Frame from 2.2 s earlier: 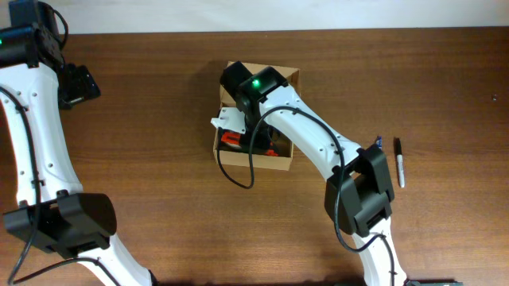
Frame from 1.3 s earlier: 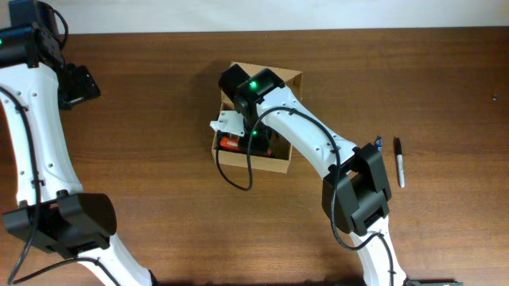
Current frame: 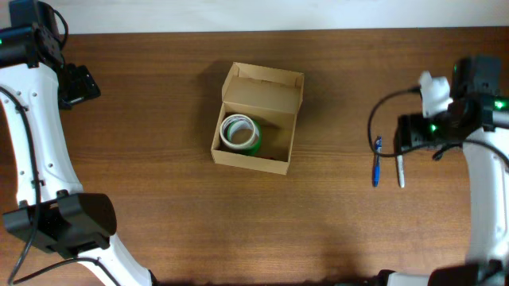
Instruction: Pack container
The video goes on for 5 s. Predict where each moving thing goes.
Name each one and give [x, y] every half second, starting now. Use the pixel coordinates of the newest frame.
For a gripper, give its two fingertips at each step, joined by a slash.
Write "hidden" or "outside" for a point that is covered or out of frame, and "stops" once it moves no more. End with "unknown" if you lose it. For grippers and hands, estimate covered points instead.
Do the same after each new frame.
blue pen: [377, 161] [377, 161] [377, 161] [377, 161] [375, 157] [367, 121] [337, 84] [287, 109] [247, 128] [252, 139] [254, 150]
robot's right gripper: [396, 136]/[427, 134] [379, 158]/[401, 162] [376, 155]/[397, 160] [366, 159]/[383, 163] [377, 162]/[377, 163] [382, 111]/[382, 111] [289, 103]/[289, 103] [242, 134]/[242, 134] [247, 127]/[247, 126] [252, 141]/[252, 141] [254, 149]/[254, 149]

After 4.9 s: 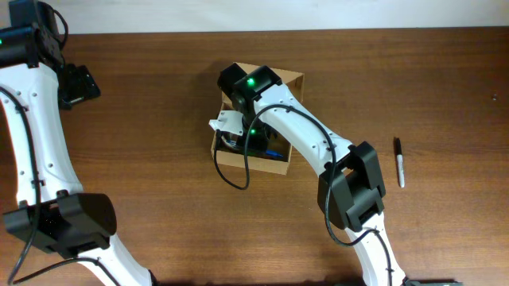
blue pen: [255, 149] [247, 154] hidden hidden hidden hidden hidden hidden hidden hidden hidden
grey marker with black cap: [399, 162] [399, 162] [399, 162] [399, 162] [399, 162] [401, 163] [400, 161] [377, 105] [326, 93] [265, 135] [253, 148]
robot's right gripper: [254, 149]/[255, 148] [247, 158]/[249, 151] [265, 131]/[274, 111] [426, 106]/[456, 101] [398, 154]/[421, 154] [395, 164]/[409, 164] [402, 165]/[403, 165] [388, 110]/[388, 110] [286, 74]/[286, 74] [256, 140]/[256, 139] [252, 148]/[252, 148]

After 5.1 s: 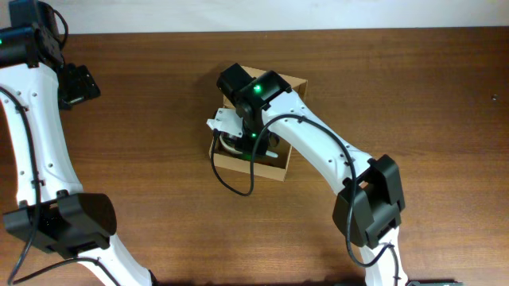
robot's left gripper: [38, 118]/[85, 99] [38, 118]/[85, 99] [38, 118]/[85, 99] [41, 101]/[86, 81] [93, 79]/[112, 71] [166, 101]/[166, 101] [182, 109]/[182, 109] [183, 105]/[183, 105] [206, 110]/[206, 110] [198, 101]/[198, 101] [208, 104]/[208, 104]
robot's right gripper: [252, 148]/[252, 147] [251, 158]/[253, 152] [251, 147]/[256, 134] [360, 71]/[389, 54] [436, 81]/[452, 85] [345, 108]/[345, 108] [303, 108]/[303, 108] [294, 97]/[294, 97] [298, 100]/[298, 100] [314, 106]/[314, 106] [296, 102]/[296, 102]

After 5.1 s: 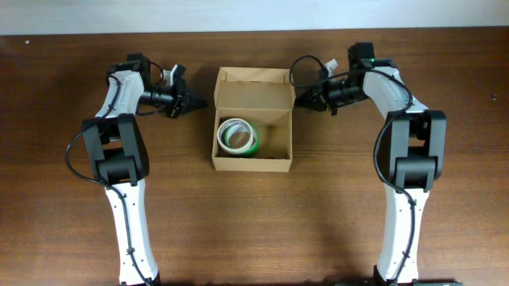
cardboard box with hinged lid: [254, 120] [254, 119] [253, 110] [248, 114] [248, 126] [249, 136] stops
robot's left gripper: [209, 100]/[209, 100] [228, 97]/[228, 97] [226, 72]/[226, 72] [223, 65]/[223, 65] [215, 72]/[215, 72] [220, 62]/[220, 62] [178, 89]/[178, 89] [195, 114]/[195, 114] [209, 132]/[209, 132] [212, 132]/[212, 132] [221, 136]/[221, 136]
robot's right gripper: [294, 101]/[294, 101] [282, 101]/[282, 101] [279, 92]/[279, 92] [278, 77]/[278, 77] [273, 83]/[273, 83] [281, 95]/[281, 95] [304, 81]/[304, 81] [295, 108]/[295, 108] [293, 138]/[293, 138] [289, 139]/[289, 139] [286, 141]/[286, 141]

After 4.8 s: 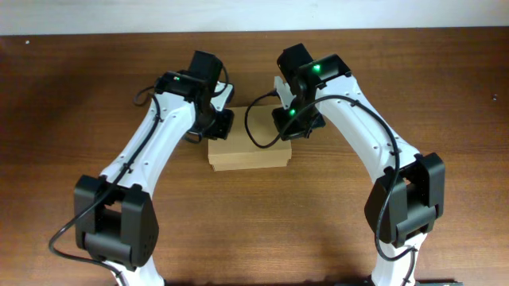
robot's left gripper: [219, 133]/[219, 133] [223, 134]/[223, 134] [207, 102]/[207, 102] [128, 48]/[131, 48] [29, 35]/[76, 37] [21, 60]/[104, 64] [30, 81]/[109, 86] stops
robot's right gripper: [287, 136]/[287, 136] [286, 141]/[286, 141] [311, 89]/[311, 89] [402, 34]/[402, 34] outside [467, 39]/outside [438, 64]/outside [455, 40]/outside [444, 113]/outside [401, 175]/[451, 185] [399, 161]/[446, 171]

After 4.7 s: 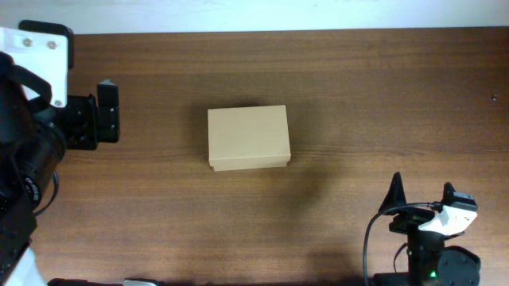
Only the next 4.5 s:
robot's left gripper: [30, 81]/[109, 87] [30, 81]/[109, 87] [30, 81]/[109, 87] [30, 81]/[109, 87] [30, 81]/[109, 87] [5, 38]/[93, 44] [25, 40]/[104, 34] [87, 152]/[142, 143] [108, 168]/[157, 163] [119, 177]/[165, 175]
robot's right gripper: [398, 173]/[446, 183] [395, 161]/[440, 171] [384, 165]/[426, 175] [380, 167]/[422, 176] stops

